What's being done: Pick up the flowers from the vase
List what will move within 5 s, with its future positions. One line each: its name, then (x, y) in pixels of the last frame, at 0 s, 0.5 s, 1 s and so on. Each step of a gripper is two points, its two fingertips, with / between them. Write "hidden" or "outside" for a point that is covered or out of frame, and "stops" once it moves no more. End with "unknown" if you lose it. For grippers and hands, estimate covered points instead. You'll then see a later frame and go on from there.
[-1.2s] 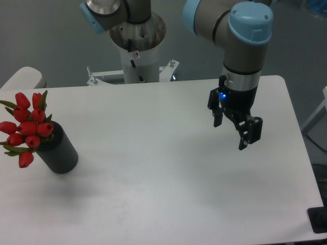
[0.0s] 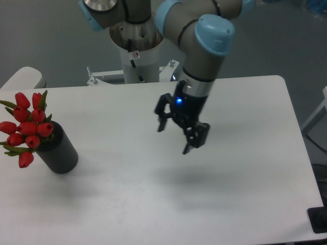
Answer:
red tulip bouquet: (28, 128) (28, 128) (28, 128) (28, 128) (28, 128) (26, 127) (23, 126) (21, 129) (17, 123) (24, 113) (33, 104)
gripper: (184, 152)/(161, 131) (142, 151)/(118, 129) (107, 141)/(86, 116) (73, 141)/(58, 114) (57, 143)/(44, 116) (46, 143)/(36, 118) (42, 139)/(36, 126) (40, 138)/(36, 128) (34, 133)/(29, 123) (21, 122)/(16, 113) (21, 110)/(15, 100)

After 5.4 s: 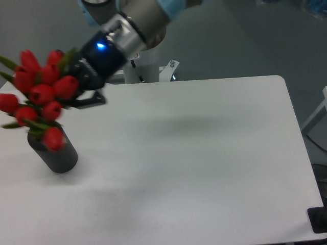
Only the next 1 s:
red tulip bouquet: (40, 96) (121, 127) (150, 140)
gripper: (49, 113)/(41, 104) (130, 144)/(121, 136) (155, 156)/(146, 149)

